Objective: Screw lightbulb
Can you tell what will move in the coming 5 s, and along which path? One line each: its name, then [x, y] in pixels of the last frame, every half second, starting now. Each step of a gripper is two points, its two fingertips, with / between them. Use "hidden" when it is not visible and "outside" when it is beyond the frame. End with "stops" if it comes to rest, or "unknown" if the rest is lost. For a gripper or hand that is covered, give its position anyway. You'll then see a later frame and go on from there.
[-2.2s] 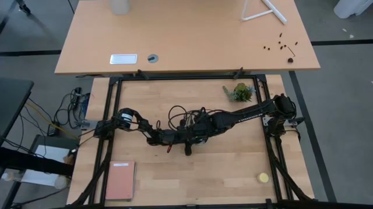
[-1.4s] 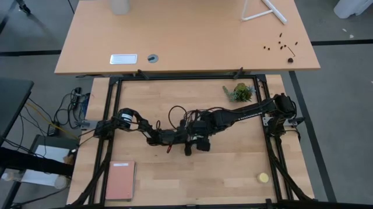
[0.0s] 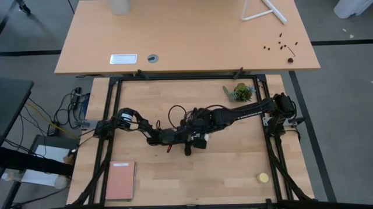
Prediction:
robot's right gripper: [194, 138]/[196, 124] [194, 134]/[205, 127] [194, 135]/[207, 131] [193, 133]/[206, 130] [195, 133]/[204, 131] [196, 137]/[203, 132] [200, 138]/[201, 132] [211, 139]/[210, 132] [203, 144]/[210, 133] [199, 143]/[209, 134] [212, 140]/[220, 130]

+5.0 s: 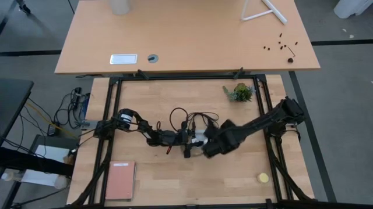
robot's right gripper: [212, 140]/[220, 130] [204, 146]/[211, 136] [199, 149]/[206, 139] [199, 140]/[206, 130] [207, 136]/[216, 128] [201, 143]/[208, 133] [205, 135]/[213, 126] [200, 142]/[207, 132] [205, 134]/[213, 125] [203, 138]/[211, 129] [204, 133]/[212, 125]

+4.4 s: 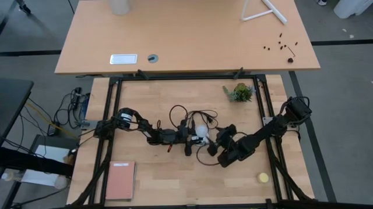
white light bulb: [202, 132] [201, 131] [201, 131] [201, 130] [200, 130] [200, 130] [200, 130] [200, 130] [199, 127] [198, 124] [199, 120]
robot's right gripper: [207, 135]/[215, 127] [202, 134]/[210, 125] [209, 132]/[216, 127] [200, 135]/[206, 127] [211, 128]/[218, 123] [201, 136]/[206, 129] [210, 130]/[217, 126] [201, 136]/[206, 129] [209, 131]/[215, 126] [202, 133]/[207, 126] [207, 133]/[212, 127]

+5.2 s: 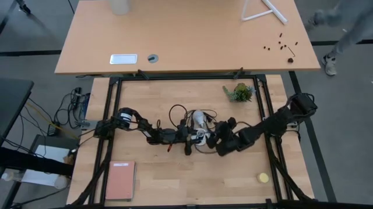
white light bulb: [199, 118] [201, 122] hidden hidden hidden hidden hidden hidden hidden [224, 138] [226, 138]
robot's left gripper: [200, 134]/[201, 140] [201, 140]/[201, 148] stops
robot's right gripper: [208, 128]/[213, 123] [203, 129]/[209, 125] [199, 131]/[206, 126] [196, 132]/[204, 127] [199, 128]/[208, 124] [201, 127]/[205, 124] [202, 120]/[205, 117] [218, 134]/[222, 131] [221, 143]/[225, 141] [224, 146]/[228, 144] [224, 146]/[231, 142]

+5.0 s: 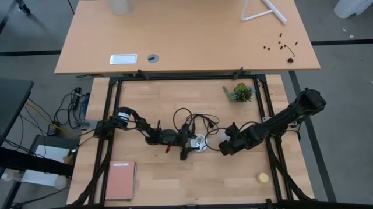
robot's left gripper: [200, 138]/[200, 148] [197, 135]/[197, 146] [192, 134]/[192, 144] [186, 130]/[186, 140] [172, 129]/[170, 141] [158, 130]/[155, 142] [156, 136]/[152, 147] [155, 137]/[151, 147] stops
robot's right gripper: [224, 146]/[231, 142] [225, 144]/[233, 139] [226, 142]/[233, 137] [224, 141]/[228, 133] [226, 141]/[226, 133] [232, 138]/[231, 131] [236, 141]/[234, 135] [240, 137]/[238, 133] [242, 136]/[241, 132] [239, 139]/[238, 135] [239, 138]/[237, 135]

